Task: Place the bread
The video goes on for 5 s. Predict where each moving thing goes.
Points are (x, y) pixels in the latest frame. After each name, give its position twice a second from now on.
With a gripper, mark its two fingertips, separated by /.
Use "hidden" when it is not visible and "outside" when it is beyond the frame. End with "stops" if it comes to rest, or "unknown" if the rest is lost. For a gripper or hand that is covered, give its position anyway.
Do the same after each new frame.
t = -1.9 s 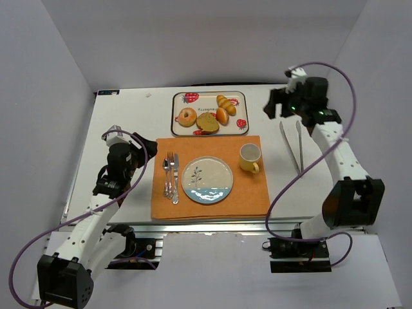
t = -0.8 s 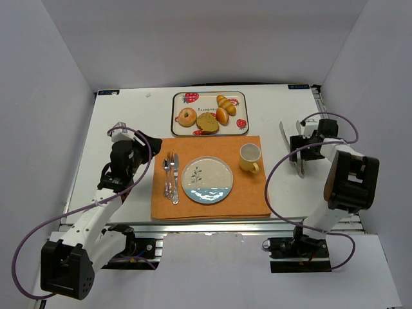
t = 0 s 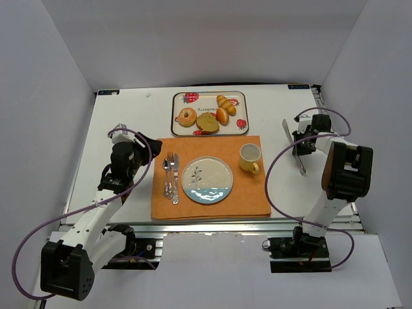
metal tongs: (294, 146) (261, 109) (242, 120) (238, 123) (238, 122) (238, 123) (235, 125) (234, 127) (234, 129) stops
robot's right gripper: (295, 153)/(296, 153) (264, 117)/(267, 115) (242, 125)/(245, 123) (236, 129)/(240, 127) (237, 127)/(242, 125) (237, 127)/(242, 125) (235, 128)/(241, 126) (234, 132)/(238, 131) stops

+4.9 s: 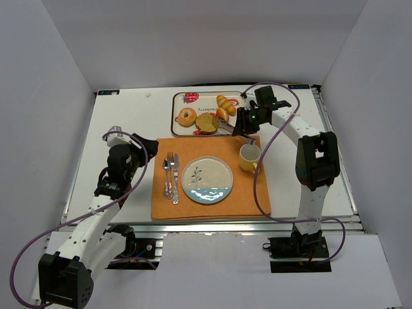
metal tongs: (233, 131) (232, 130) (233, 131) (238, 149) (243, 174) (243, 172) (242, 149) (242, 120) (243, 117) (242, 118) (241, 120)
slice of bread: (206, 123) (205, 123) (200, 124) (199, 146) (203, 178) (204, 184) stops
robot's right gripper: (233, 135)/(238, 135) (233, 133)/(235, 134) (235, 124)/(237, 124) (241, 159)/(242, 158) (247, 182)/(248, 180) (246, 177)/(249, 173) (243, 151)/(245, 148) (244, 121)/(247, 120) (243, 122)/(249, 120) (242, 122)/(249, 120) (241, 125)/(248, 122)

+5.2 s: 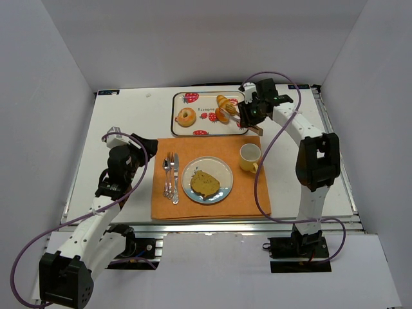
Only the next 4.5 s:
metal tongs: (241, 120) (239, 121) (239, 129) (240, 153) (247, 171) (247, 171) (246, 169) (245, 165) (246, 152) (280, 141)
small oval bread roll: (222, 115) (220, 114) (215, 122) (207, 147) (216, 166) (216, 167) stops
robot's right gripper: (241, 126)/(248, 123) (242, 127)/(245, 126) (240, 122)/(242, 120) (246, 166)/(247, 164) (251, 175)/(253, 172) (250, 176)/(254, 171) (249, 175)/(253, 169) (248, 170)/(252, 164) (250, 154)/(250, 153) (289, 148)/(290, 148)

